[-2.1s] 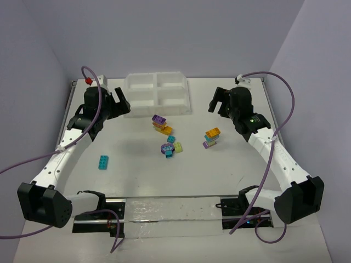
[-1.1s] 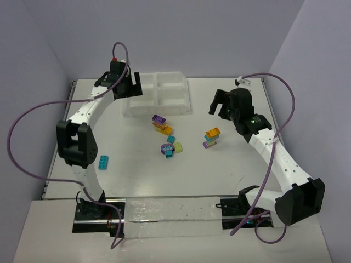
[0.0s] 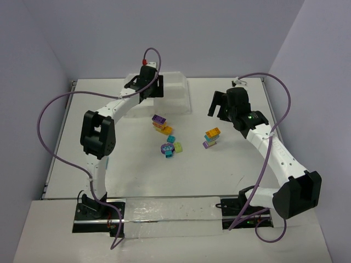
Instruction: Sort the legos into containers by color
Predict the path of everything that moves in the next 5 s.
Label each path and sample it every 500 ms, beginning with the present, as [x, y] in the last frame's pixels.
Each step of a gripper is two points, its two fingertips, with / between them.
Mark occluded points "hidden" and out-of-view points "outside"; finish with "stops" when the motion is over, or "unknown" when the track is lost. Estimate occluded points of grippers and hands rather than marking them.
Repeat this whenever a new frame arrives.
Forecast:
white four-compartment tray: [157, 94] [157, 94] [153, 95] [139, 101] [119, 112] [117, 112] [117, 112] [117, 112] [112, 110] [122, 108] [126, 108]
robot's left gripper: [148, 93]/[161, 93] [147, 97]/[159, 96] [151, 101]/[156, 101] [144, 105]/[147, 103] [123, 116]/[132, 105] [115, 101]/[132, 95] [98, 111]/[116, 111] [100, 116]/[114, 116] [107, 115]/[111, 114] [119, 112]/[123, 111] [112, 109]/[128, 105]

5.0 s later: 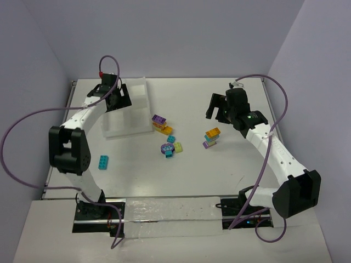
long teal brick: [103, 162] [103, 162] [104, 162] [106, 161] [114, 156] [118, 153] [117, 152] [118, 138] [127, 115] [135, 110] [136, 115]
robot's left gripper: [112, 109]/[128, 105] [97, 152]/[112, 140] [97, 168]/[109, 154] [101, 164]/[111, 153] [114, 158]/[127, 147] [117, 156]/[130, 147] [113, 155]/[122, 147] [111, 151]/[116, 148] [126, 104]/[131, 102] [130, 110]/[145, 104] [146, 111]/[160, 102]

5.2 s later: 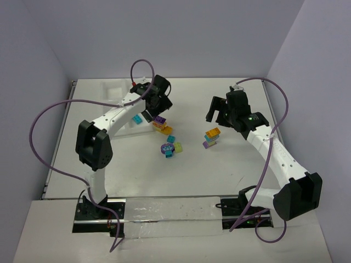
purple brick: [159, 119] [159, 119] [159, 121] [163, 113] [167, 105] [168, 102] [169, 99] [171, 101] [167, 102] [145, 101] [122, 115]
orange oval brick: [160, 124] [160, 124] [160, 126] [166, 116] [173, 107] [176, 104] [178, 102] [180, 104] [182, 107] [189, 113] [197, 118]
lime green brick: [159, 128] [159, 128] [161, 129] [169, 117] [179, 108] [184, 105] [186, 102] [188, 104] hidden hidden hidden
long orange brick: [164, 130] [164, 130] [164, 132] [171, 122] [182, 115] [187, 112] [188, 111] [191, 114] [193, 116] [199, 122] [205, 127]
small orange printed brick: [168, 130] [168, 130] [166, 133] [170, 126] [176, 120] [180, 118] [181, 117] [183, 119] [185, 122] [192, 127] [199, 131]
robot's left gripper: [153, 119]/[166, 109] [152, 124]/[163, 115] [156, 124]/[161, 121] [161, 116]/[166, 114] [164, 106]/[167, 104] [172, 100]/[172, 99] [172, 101]/[172, 99] [175, 103]/[175, 102] [171, 103]/[171, 102] [142, 103]/[146, 101] [111, 122]/[116, 119]
robot's right gripper: [207, 117]/[225, 121] [207, 117]/[225, 121] [207, 117]/[225, 121] [206, 117]/[224, 122] [189, 113]/[202, 115] [187, 108]/[194, 111] [184, 105]/[187, 109] [179, 105]/[180, 107] [181, 112]/[182, 114] [190, 112]/[194, 114] [198, 120]/[203, 122]

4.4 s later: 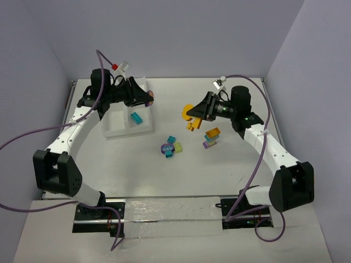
purple brick: [149, 99] [127, 113] [112, 120] [111, 119] [111, 119] hidden hidden hidden hidden [111, 119] [111, 119]
orange oval brick: [188, 112] [195, 117] [199, 120] [196, 117] [189, 115] [188, 116] [188, 117] [187, 116] [185, 114] [176, 109] [159, 93]
long orange brick: [198, 121] [204, 126] [208, 128] [205, 125] [201, 123] [201, 124] [200, 125] [199, 124] [197, 121] [198, 120] [202, 120]
small orange printed brick: [190, 127] [198, 131] [202, 132] [199, 131] [194, 130] [193, 131] [193, 132] [192, 131] [191, 128] [191, 127] [195, 126]
robot's left gripper: [151, 100]/[154, 99] [112, 120]/[118, 118] [104, 122]/[119, 116] [131, 96]/[144, 92] [175, 110]/[179, 110] [183, 113]/[184, 113] [189, 114]/[190, 114] [189, 113]/[189, 113] [185, 110]/[185, 110] [177, 105]/[177, 105] [156, 94]/[158, 93]
robot's right gripper: [187, 112]/[190, 114] [197, 119]/[202, 121] [198, 121]/[204, 122] [194, 118]/[199, 119] [188, 116]/[190, 115] [188, 116]/[189, 116] [187, 119]/[189, 118] [187, 119]/[191, 118] [191, 117]/[193, 117] [193, 116]/[195, 116] [196, 116]/[200, 117]

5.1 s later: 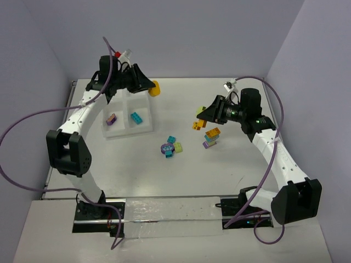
orange oval brick: [154, 89] [141, 87] [134, 90] [137, 92] hidden hidden hidden hidden hidden hidden [138, 92]
lime green brick: [201, 111] [203, 112] [204, 112] [203, 112] [199, 111] [196, 107] [196, 103] [196, 103] [196, 103] [201, 103] [207, 104]
long orange brick: [203, 120] [205, 121] [207, 121] [206, 121] [202, 120] [199, 116] [197, 112] [198, 112] [198, 112] [202, 113] [208, 114]
small orange printed brick: [196, 126] [199, 127] [200, 127] [199, 127] [196, 126] [192, 122] [190, 118] [190, 118] [190, 118] [174, 105] [150, 81]
robot's left gripper: [151, 88]/[155, 86] [134, 89]/[139, 86] [126, 89]/[138, 82] [137, 89]/[151, 83] [177, 104]/[184, 102] [186, 110]/[188, 110] [189, 115]/[187, 114] [193, 119]/[191, 118] [193, 121]/[193, 120] [179, 115]/[179, 115] [149, 83]/[153, 82]
robot's right gripper: [198, 116]/[202, 117] [201, 117]/[206, 118] [201, 117]/[206, 118] [200, 117]/[205, 118] [196, 116]/[200, 116] [193, 111]/[196, 112] [193, 107]/[195, 108] [193, 107]/[195, 108] [193, 107]/[195, 108] [201, 104]/[203, 105] [203, 108]/[206, 110]

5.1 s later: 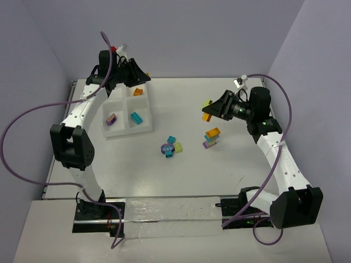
lime green brick: [207, 105] [207, 105] [205, 106] [199, 108] [194, 111] [193, 112] [192, 112] [191, 112] [190, 113] [186, 112] [186, 110]
long orange brick: [208, 114] [208, 115] [206, 115] [201, 118] [198, 120] [196, 121] [196, 121] [195, 121] [195, 121] [191, 118] [191, 116]
small orange printed brick: [146, 76] [134, 84] [140, 90] [140, 90] hidden hidden hidden hidden hidden hidden hidden
robot's left gripper: [146, 81]/[150, 79] [134, 86]/[139, 84] [126, 88]/[141, 83] [145, 86]/[158, 83] [181, 96]/[185, 97] [191, 105]/[191, 106] [194, 107]/[194, 107] [194, 108]/[194, 109] [193, 109]/[193, 110] [189, 107]/[189, 107] [189, 105]/[188, 105]
robot's right gripper: [203, 109]/[207, 110] [203, 110]/[207, 111] [201, 110]/[205, 112] [197, 113]/[200, 114] [191, 117]/[194, 117] stops

